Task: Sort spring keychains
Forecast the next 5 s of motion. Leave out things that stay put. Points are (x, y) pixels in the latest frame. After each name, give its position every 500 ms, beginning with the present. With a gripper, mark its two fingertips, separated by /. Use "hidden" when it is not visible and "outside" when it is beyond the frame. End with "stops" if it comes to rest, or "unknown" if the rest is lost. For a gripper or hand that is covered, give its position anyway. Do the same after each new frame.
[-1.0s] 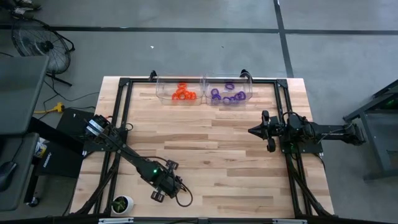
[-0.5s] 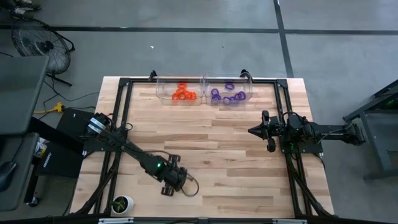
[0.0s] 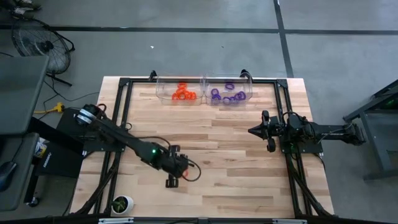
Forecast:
orange spring keychain: (183, 173) (190, 151) (188, 122) (183, 91) stops
robot's left gripper: (183, 170)/(183, 170) (188, 149)/(188, 149) (196, 114)/(196, 114) (184, 85)/(184, 85) (175, 82)/(177, 83) (178, 82)/(182, 85) (190, 102)/(190, 102) (175, 133)/(175, 133) (162, 135)/(162, 135) (157, 135)/(157, 135) (158, 131)/(158, 131)

